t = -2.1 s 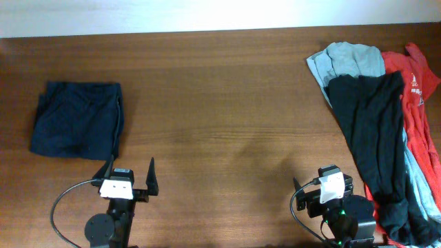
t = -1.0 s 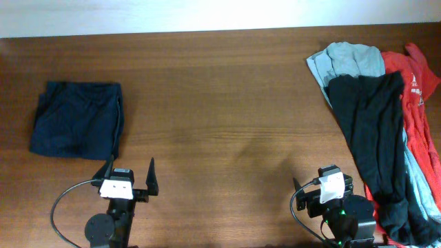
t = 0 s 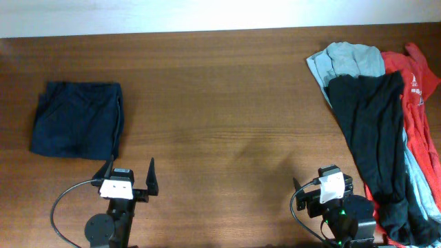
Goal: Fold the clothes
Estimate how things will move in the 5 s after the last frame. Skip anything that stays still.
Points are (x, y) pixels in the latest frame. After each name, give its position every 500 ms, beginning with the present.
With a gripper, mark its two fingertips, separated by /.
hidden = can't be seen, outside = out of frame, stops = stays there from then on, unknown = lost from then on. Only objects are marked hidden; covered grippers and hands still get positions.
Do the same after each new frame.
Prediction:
robot's left gripper: (112, 157)/(149, 159) (112, 157)/(149, 159) (112, 157)/(149, 159) (112, 157)/(149, 159) (112, 157)/(149, 159) (112, 157)/(149, 159) (112, 157)/(149, 159) (111, 156)/(149, 158) (124, 151)/(162, 161) (111, 110)/(149, 117) (140, 106)/(168, 112)
robot's right gripper: (295, 179)/(328, 169) (295, 179)/(328, 169) (295, 179)/(328, 169) (295, 179)/(328, 169) (295, 179)/(328, 169) (295, 179)/(328, 169) (295, 179)/(328, 169) (297, 176)/(330, 165) (283, 168)/(316, 146) (290, 145)/(322, 135) (316, 114)/(344, 126)

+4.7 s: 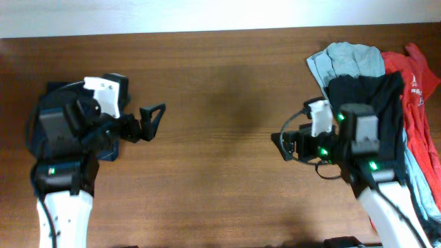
dark green-black T-shirt: (378, 146) (378, 146) (378, 146) (378, 146) (318, 126) (263, 134) (233, 144) (233, 144) (225, 131) (228, 126) (221, 113)
robot's left gripper: (128, 97)/(160, 105) (140, 107)/(168, 113) (143, 109)/(170, 114) (153, 110)/(182, 117) (143, 105)/(174, 111) (128, 104)/(162, 108) (156, 116)/(184, 120) (196, 125)/(204, 128) (166, 118)/(166, 118) (151, 110)/(151, 110) (120, 88)/(120, 88)
robot's right gripper: (273, 137)/(300, 128) (370, 120)/(394, 146) (370, 102)/(385, 121) (359, 109)/(362, 112) (296, 77)/(296, 77) (202, 125)/(218, 118) (286, 132)/(305, 140) (300, 143)/(308, 146) (326, 106)/(327, 106) (326, 108)/(326, 108) (348, 90)/(348, 90)

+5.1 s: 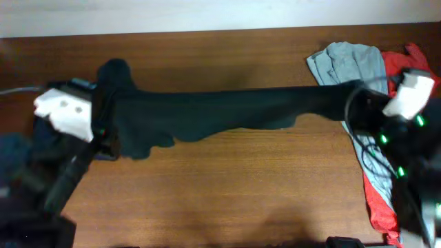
dark green-black T-shirt: (219, 111) (231, 141) (225, 134) (225, 134) (226, 134) (226, 134) (226, 135) (225, 140) (225, 144) (225, 151) (224, 157)
robot's left gripper: (111, 88)/(111, 88) (108, 89)/(108, 89) (129, 91)/(149, 93) (134, 119)/(154, 119) (159, 181)/(169, 178) (134, 192)/(151, 184) (135, 190)/(135, 190) (117, 181)/(117, 181) (118, 181)/(118, 181) (117, 189)/(117, 189) (100, 187)/(121, 174)
robot's right gripper: (359, 90)/(359, 90) (356, 95)/(356, 95) (308, 98)/(330, 106) (304, 129)/(328, 139) (299, 156)/(322, 167) (289, 157)/(314, 164) (291, 163)/(316, 172) (291, 195)/(306, 203) (295, 205)/(295, 205) (317, 213)/(318, 213) (305, 186)/(325, 197)

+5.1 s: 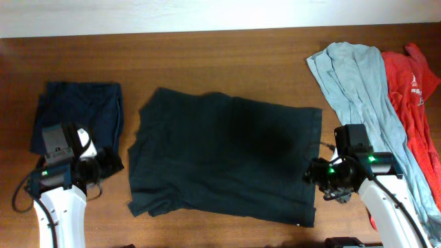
dark green-black T-shirt: (224, 158) (224, 158) (224, 158) (226, 137) (224, 134) stops
robot's left gripper: (101, 173)/(119, 162) (181, 115)/(187, 116) (181, 107)/(187, 108) (172, 87)/(176, 87) (148, 57)/(161, 57) (130, 93)/(138, 92) (118, 140)/(128, 138) (170, 208)/(180, 207) (169, 198)/(184, 197) (171, 199)/(185, 198) (176, 189)/(176, 189)
robot's right gripper: (304, 178)/(324, 190) (284, 128)/(293, 132) (289, 122)/(295, 124) (288, 93)/(292, 96) (286, 90)/(300, 98) (319, 106)/(339, 117) (318, 127)/(343, 140) (321, 129)/(348, 143) (320, 130)/(347, 143) (320, 130)/(347, 144) (326, 137)/(353, 151)

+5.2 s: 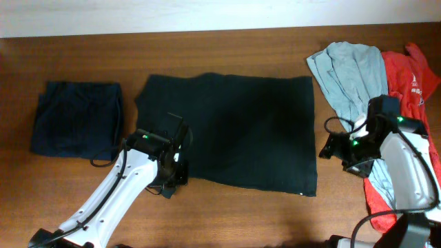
dark green-black T-shirt: (225, 132) (225, 132) (225, 132) (224, 135) (224, 126) (225, 122) stops
robot's left gripper: (173, 182)/(173, 182) (172, 182)/(172, 182) (171, 183)/(171, 183) (165, 187)/(165, 187) (174, 155)/(174, 155) (170, 129)/(171, 129) (151, 144)/(175, 150) (167, 152)/(176, 154) (159, 137)/(163, 138) (154, 138)/(169, 142) (157, 137)/(157, 137)
robot's right gripper: (322, 152)/(345, 165) (304, 193)/(322, 205) (308, 192)/(309, 193) (321, 174)/(321, 174) (315, 143)/(315, 143) (313, 131)/(316, 134) (306, 130)/(320, 141) (306, 131)/(320, 142) stops

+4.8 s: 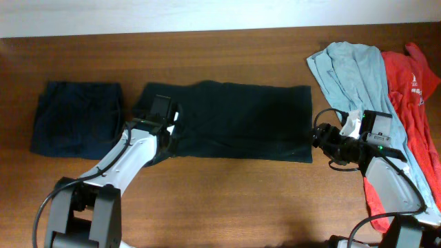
dark green-black T-shirt: (224, 122) (223, 122) (223, 121) (223, 121) (223, 122) (222, 122) (222, 123) (222, 123) (223, 123) (226, 128) (229, 132)
robot's left gripper: (160, 145)/(160, 145) (151, 119)/(151, 119) (140, 108)/(151, 110) (135, 152)/(155, 152) (139, 161)/(139, 161) (132, 159)/(132, 159) (132, 159)/(132, 159) (132, 159)/(132, 159) (132, 159)/(132, 159) (127, 156)/(127, 156) (123, 155)/(140, 153)
robot's right gripper: (306, 133)/(320, 144) (306, 133)/(320, 145) (306, 133)/(320, 145) (307, 151)/(323, 164) (313, 156)/(331, 169) (304, 151)/(312, 159) (298, 154)/(303, 160) (298, 162)/(306, 170) (308, 161)/(308, 161) (322, 166)/(322, 166) (320, 159)/(327, 167)

